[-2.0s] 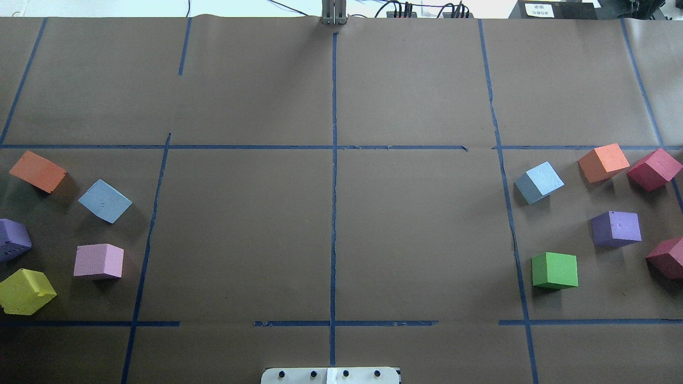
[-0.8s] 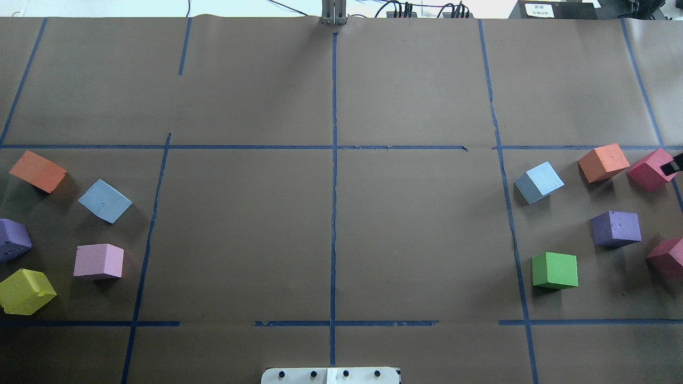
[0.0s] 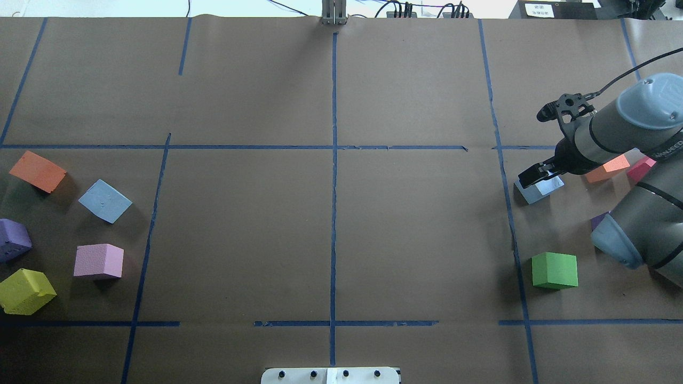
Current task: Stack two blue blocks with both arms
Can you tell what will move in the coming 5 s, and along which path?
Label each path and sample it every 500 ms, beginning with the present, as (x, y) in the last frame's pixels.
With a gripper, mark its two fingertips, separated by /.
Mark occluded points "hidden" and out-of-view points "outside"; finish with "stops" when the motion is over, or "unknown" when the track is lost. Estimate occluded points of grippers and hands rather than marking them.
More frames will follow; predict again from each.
light blue block: (539, 182) (539, 182) (526, 179) (512, 174) (438, 166) (352, 174) (322, 182) (327, 182) (332, 179) stops
robot's right gripper: (522, 183)/(557, 170) (521, 190)/(555, 176) (522, 190)/(554, 177) (514, 183)/(534, 176) (428, 166)/(451, 165) (332, 170)/(355, 173) (311, 181)/(334, 184) (317, 184)/(340, 185) (312, 163)/(351, 165) (339, 125)/(384, 128) (486, 103)/(530, 94)

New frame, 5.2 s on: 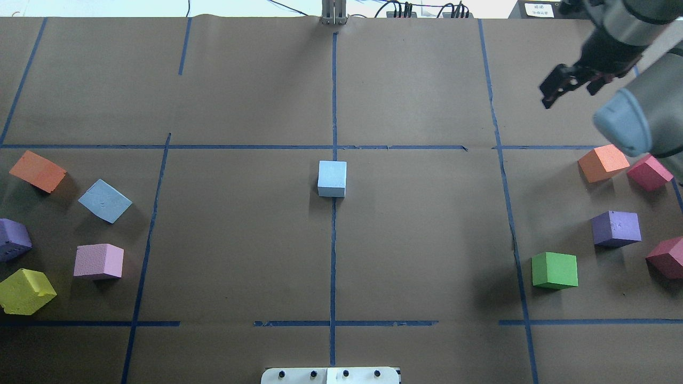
light blue block: (105, 201) (105, 201) (105, 201) (105, 201) (105, 201) (107, 202) (119, 197) (172, 176) (236, 163) (288, 164) (329, 164)
robot's left gripper: outside outside (16, 135)/(39, 160) (69, 167)/(92, 192) (87, 189)/(113, 210) (91, 198)/(116, 217) (108, 200)/(122, 212) (149, 173)/(167, 184) (251, 165)/(274, 171) (309, 167)/(332, 171) (317, 169)/(343, 175)
robot's right gripper: (548, 107)/(590, 94) outside outside stops

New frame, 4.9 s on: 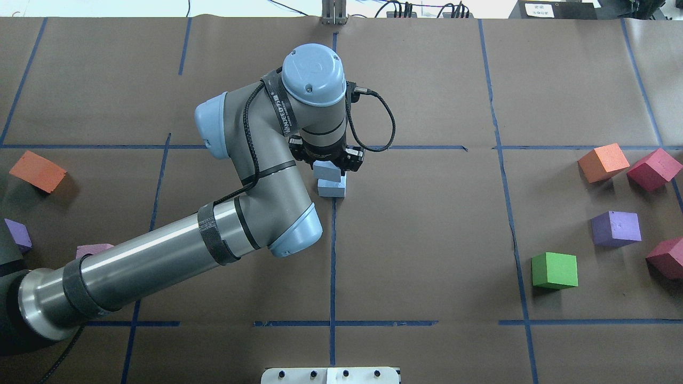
robot's left gripper: (317, 168)/(341, 173) (314, 173)/(350, 180) (303, 150)/(345, 157) (197, 131)/(238, 145) outside/(31, 144) outside outside outside outside stops

